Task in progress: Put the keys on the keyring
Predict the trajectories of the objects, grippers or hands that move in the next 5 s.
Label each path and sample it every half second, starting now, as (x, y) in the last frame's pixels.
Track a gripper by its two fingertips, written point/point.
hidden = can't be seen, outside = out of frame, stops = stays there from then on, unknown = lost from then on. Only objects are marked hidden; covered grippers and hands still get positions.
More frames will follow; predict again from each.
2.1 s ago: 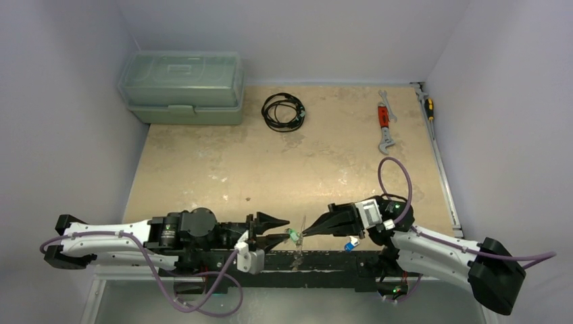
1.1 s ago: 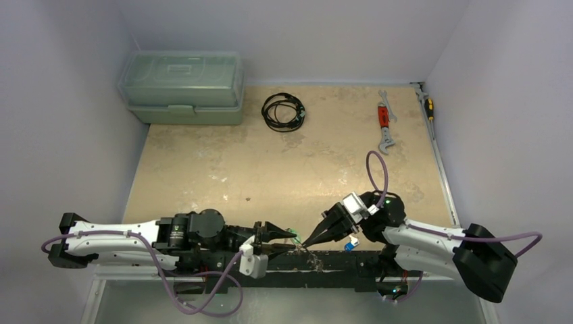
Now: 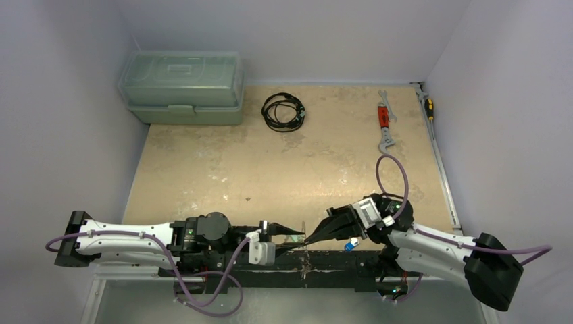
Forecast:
metal plate keyring holder: (304, 249) (307, 237) (305, 228) (304, 226) (300, 225) (299, 228) (300, 228) (295, 221) (287, 214) (293, 212) (304, 193)
robot's left gripper: (306, 234)/(306, 243) (304, 228)/(304, 236) (302, 225)/(302, 230) (300, 223)/(301, 225) (295, 218)/(296, 220) (295, 217)/(295, 218) (295, 215)/(295, 217) (289, 203)/(295, 230) (269, 197)/(287, 224) (248, 206)/(272, 219) (259, 215)/(280, 228)
robot's right gripper: (307, 242)/(307, 242) (302, 233)/(302, 233) (297, 228)/(297, 228) (296, 227)/(295, 224) (298, 224)/(295, 202) (294, 218)/(293, 208) (293, 215)/(293, 215) (293, 213)/(293, 213) (293, 208)/(293, 208) (289, 210)/(289, 210) (293, 188)/(293, 188)

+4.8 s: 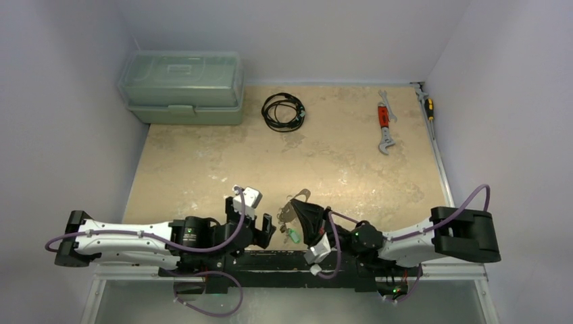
metal plate keyring holder: (293, 208) (326, 164) (324, 166) (341, 168) (336, 167) (329, 166) (338, 170) (335, 168) (330, 166) (329, 173) (315, 194)
key with green tag: (293, 236) (293, 236) (293, 236) (293, 236) (293, 235) (293, 234) (293, 233) (289, 230) (273, 216) (258, 198) (263, 203)
robot's left gripper: (251, 214)/(274, 226) (273, 221)/(289, 235) (275, 229)/(293, 226) (280, 233)/(288, 228) (281, 230)/(287, 226) (285, 229)/(289, 226) (288, 227)/(289, 227) (282, 222)/(283, 222) (270, 208)/(271, 208) (255, 191)/(256, 191) (268, 193)/(269, 194)
robot's right gripper: (291, 201)/(291, 201) (323, 160)/(323, 160) (331, 157)/(331, 157) (335, 157)/(335, 157) (335, 157)/(335, 157) (335, 157)/(335, 157) (336, 157)/(336, 157) (336, 157)/(336, 157) (335, 157)/(335, 157) (326, 161)/(326, 161) (303, 195)/(303, 195)

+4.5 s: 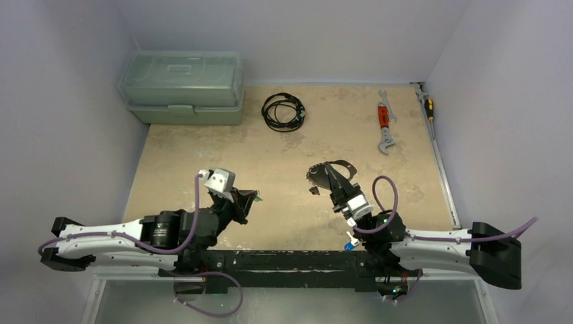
metal plate keyring holder: (329, 174) (314, 195) (299, 216) (289, 228) (287, 226) (285, 225) (285, 232) stops
key with green tag: (257, 197) (263, 203) (269, 210) (274, 215) (277, 218) (280, 221) stops
robot's left gripper: (255, 190)/(256, 191) (268, 194)/(269, 195) (273, 200)/(273, 201) (274, 216)/(274, 218) (281, 221)/(281, 223) (280, 219)/(280, 221) (279, 220)/(279, 222) (281, 217)/(281, 219) (282, 217)/(282, 218) (285, 216)/(286, 217) (277, 191)/(282, 215)
robot's right gripper: (325, 162)/(325, 162) (302, 197)/(302, 197) (292, 211)/(292, 211) (288, 219)/(288, 219) (287, 224)/(287, 224) (288, 225)/(288, 225) stops

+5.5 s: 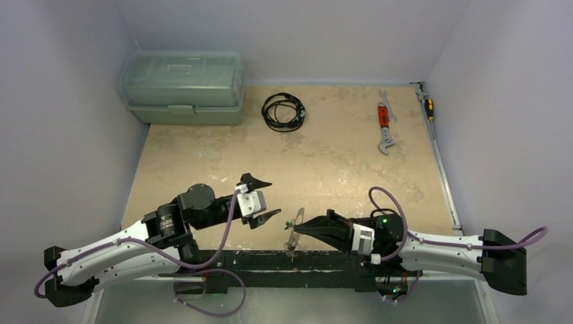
metal plate keyring holder: (295, 232) (295, 233) (291, 233) (292, 232) (292, 232) (290, 230) (290, 225) (285, 220) (281, 223) (278, 226) (277, 225)
key with green tag: (289, 225) (290, 223) (291, 223) (289, 223) (286, 223) (287, 220) (288, 212) (282, 209) hidden hidden hidden
robot's left gripper: (273, 185)/(280, 208) (278, 204)/(279, 220) (285, 211)/(285, 225) (288, 216)/(287, 228) (289, 217)/(288, 229) (291, 222)/(291, 224) (289, 213)/(289, 214) (283, 207)/(283, 208) (276, 211)/(276, 213) stops
robot's right gripper: (295, 229)/(295, 229) (297, 228)/(297, 228) (297, 225)/(297, 225) (292, 226)/(292, 226) (292, 226)/(292, 226) (292, 225)/(292, 225) (306, 203)/(314, 186) (281, 205)/(285, 188) (277, 217)/(278, 203) (275, 211)/(276, 204) (274, 210)/(274, 210)

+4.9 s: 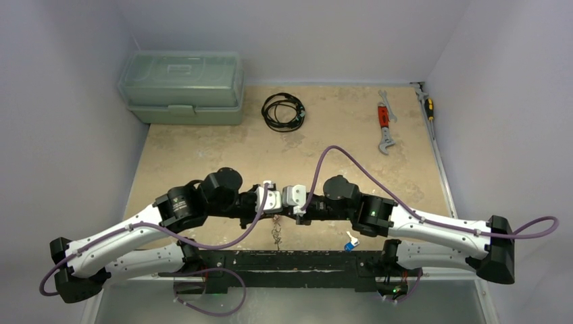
metal plate keyring holder: (277, 226) (276, 222) (291, 222) (289, 224) (284, 225) (282, 224) (282, 220) (281, 221) (281, 219) stops
key with green tag: hidden (273, 212) (289, 211) (285, 216) (281, 217) (280, 214) (280, 214) (277, 211) (277, 208) stops
robot's left gripper: (274, 214)/(274, 216) (271, 201)/(273, 218) (269, 190)/(272, 212) (280, 198)/(281, 211) (270, 194)/(272, 217) (277, 199)/(278, 214) (277, 200)/(277, 215) (280, 206)/(280, 208) (280, 202)/(280, 203) stops
robot's right gripper: (274, 210)/(274, 210) (276, 208)/(276, 208) (291, 208)/(291, 208) (291, 211)/(291, 211) (281, 214)/(281, 214) (280, 212)/(280, 212) (280, 208)/(280, 208) (276, 208)/(276, 208) (277, 213)/(279, 193) (282, 201)/(286, 182) (278, 204)/(281, 193)

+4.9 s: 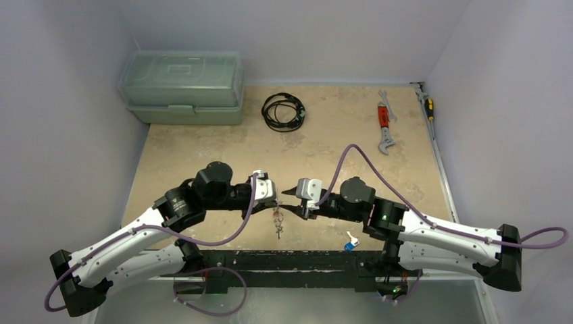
robot's left gripper: (277, 203)/(277, 204) (277, 203)/(277, 204) (275, 194)/(277, 209) (269, 185)/(272, 204) (274, 190)/(275, 204) (278, 199)/(277, 210) (280, 200)/(279, 213) (273, 195)/(273, 210) (279, 203)/(278, 216) (281, 211)/(280, 214) (279, 204)/(279, 205)
robot's right gripper: (279, 204)/(281, 193) (278, 201)/(278, 199) (279, 201)/(279, 201) (294, 197)/(294, 197) (293, 204)/(293, 204) (283, 211)/(283, 211) (278, 212)/(278, 212) (281, 212)/(281, 212) (279, 212)/(279, 212) (277, 211)/(277, 211) (275, 207)/(276, 201)

